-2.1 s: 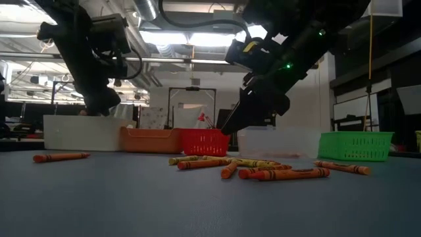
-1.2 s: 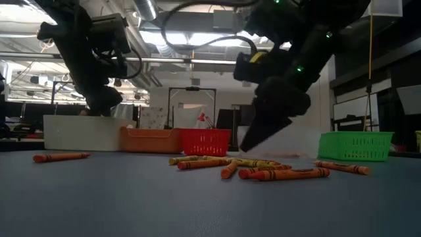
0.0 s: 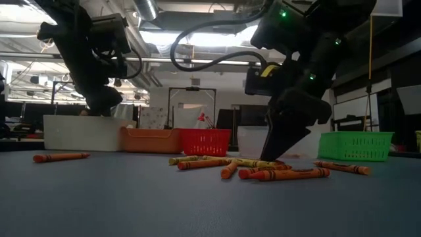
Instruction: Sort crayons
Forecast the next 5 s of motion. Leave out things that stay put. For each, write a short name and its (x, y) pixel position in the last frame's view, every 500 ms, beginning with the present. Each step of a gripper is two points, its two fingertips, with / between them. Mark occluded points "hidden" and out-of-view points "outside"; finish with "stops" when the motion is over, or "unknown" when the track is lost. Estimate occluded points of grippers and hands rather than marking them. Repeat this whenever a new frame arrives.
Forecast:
orange crayon: (258, 162) (260, 161) (269, 129) (307, 109) hidden hidden hidden hidden hidden hidden hidden
robot's left gripper: (105, 111)/(109, 116) (105, 111)/(109, 116) (105, 111)/(110, 116) (106, 111)/(110, 116) (106, 112)/(110, 117) (106, 112)/(110, 117) (106, 112)/(110, 117) (116, 109)/(121, 113) (142, 110)/(148, 108) (78, 130)/(86, 124) (47, 150)/(58, 147)
robot's right gripper: (262, 166)/(262, 165) (263, 165)/(263, 165) (271, 138)/(271, 138) (309, 102)/(310, 102) (345, 104)/(346, 104) (345, 104)/(346, 104) (343, 106)/(348, 103) (342, 106)/(347, 103) (342, 106)/(347, 103) (340, 106)/(345, 103) (336, 105)/(342, 103)

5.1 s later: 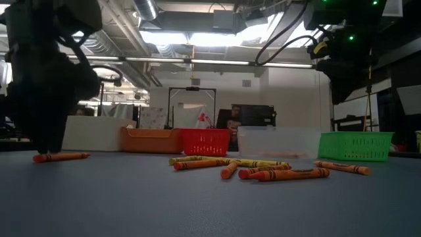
red-orange crayon: (62, 157) (55, 155) (55, 155) (67, 153) (84, 150) (107, 144) (158, 119) (164, 115) (160, 116) hidden hidden
red-orange crayon: (61, 157) (73, 157) stops
robot's left gripper: (46, 154)/(56, 151) (48, 158)/(60, 156) (52, 157)/(62, 156) (57, 156)/(58, 156) (69, 153)/(70, 153) (103, 146)/(103, 146) (156, 121)/(156, 121) (159, 118)/(159, 118) (155, 119)/(157, 120) stops
robot's right gripper: (336, 105)/(342, 103) (337, 105)/(342, 103) (337, 105)/(342, 103) (337, 105)/(342, 103) (337, 105)/(342, 103) (333, 105)/(339, 103) (325, 103)/(331, 102) (319, 102)/(326, 102) (318, 103)/(324, 102) (312, 102)/(319, 103) (304, 89)/(309, 93)

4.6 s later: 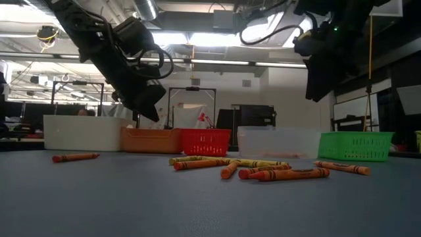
yellow crayon: (185, 160) (185, 160) (185, 160) (185, 160) (185, 160) (185, 160) (173, 159) (158, 158) (142, 157) (132, 157) (130, 157)
yellow crayon: (257, 163) (257, 163) (257, 163) (257, 163) (257, 163) (257, 163) (255, 163) (253, 163) (224, 127) (202, 94) (197, 75)
yellow crayon: (214, 160) (214, 160) (214, 160) (214, 160) (214, 160) (214, 160) (209, 160) (203, 161) stops
robot's left gripper: (154, 119)/(158, 120) (154, 119)/(158, 120) (154, 119)/(158, 120) (153, 119)/(157, 120) (153, 119)/(157, 120) (153, 120)/(157, 121) (153, 119)/(157, 121) (164, 120)/(166, 120) (173, 109)/(171, 106) (179, 93)/(175, 89) (191, 68)/(188, 63)
robot's right gripper: (309, 100)/(316, 102) (297, 83)/(301, 88) (281, 107)/(283, 110) (267, 147)/(269, 147) (271, 156)/(272, 155) (272, 169)/(274, 166) (273, 168)/(274, 167) (272, 166)/(272, 166) (249, 145)/(249, 145) (214, 96)/(214, 96) (206, 81)/(207, 81)

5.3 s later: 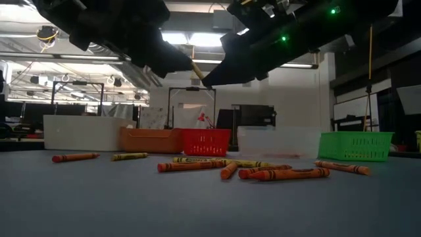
yellow crayon: (199, 74) (198, 78) (191, 106) (185, 135) (179, 157) (178, 157) (177, 157) (178, 144) (161, 112) hidden hidden
robot's left gripper: (194, 68)/(191, 64) (191, 75)/(189, 72) (191, 79)/(189, 76) (184, 91)/(182, 89) (179, 145)/(177, 146) (174, 162)/(172, 163) (173, 163)/(172, 164) (175, 153)/(175, 154) (163, 107)/(163, 107) (120, 98)/(120, 98) (105, 103)/(106, 103)
robot's right gripper: (206, 81)/(206, 81) (204, 79)/(204, 79) (204, 78)/(204, 78) (204, 80)/(205, 80) (206, 86)/(207, 85) (208, 89)/(209, 89) (219, 112)/(219, 112) (235, 136)/(235, 136) (237, 140)/(237, 139) stops

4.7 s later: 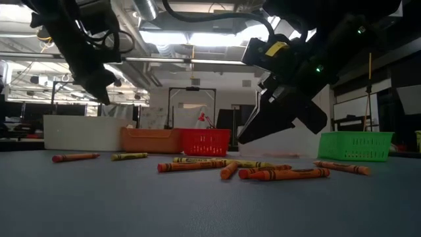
orange crayon: (290, 174) (290, 174) (290, 174) (290, 174) (290, 174) (290, 174) (290, 174) (290, 174) (290, 174) (289, 174) (319, 155)
robot's right gripper: (238, 140)/(238, 140) (239, 141)/(239, 141) (239, 141)/(239, 141) (246, 150)/(245, 150) (238, 143)/(236, 140) (294, 154)/(283, 154) (339, 165)/(319, 163) (322, 183)/(303, 177) (321, 191)/(310, 187) (319, 188)/(317, 188) (343, 157)/(341, 157)

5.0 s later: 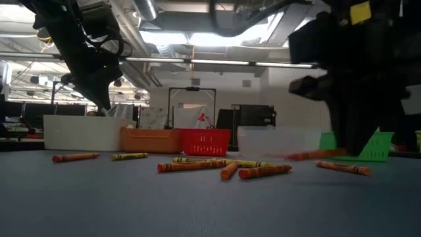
orange crayon: (319, 155) (329, 139) (338, 123) (340, 122) hidden hidden hidden hidden hidden hidden hidden
robot's left gripper: (104, 108)/(109, 109) (104, 108)/(109, 109) (104, 108)/(109, 108) (104, 108)/(109, 109) (104, 108)/(109, 108) (123, 103)/(127, 101) (128, 97)/(131, 91) (137, 124)/(139, 121) (139, 153)/(141, 153) (137, 155)/(139, 156) (136, 157)/(136, 157)
robot's right gripper: (343, 157)/(341, 157) (342, 94)/(341, 94) (354, 105)/(354, 105) (354, 129)/(355, 128) (352, 129)/(356, 128) stops

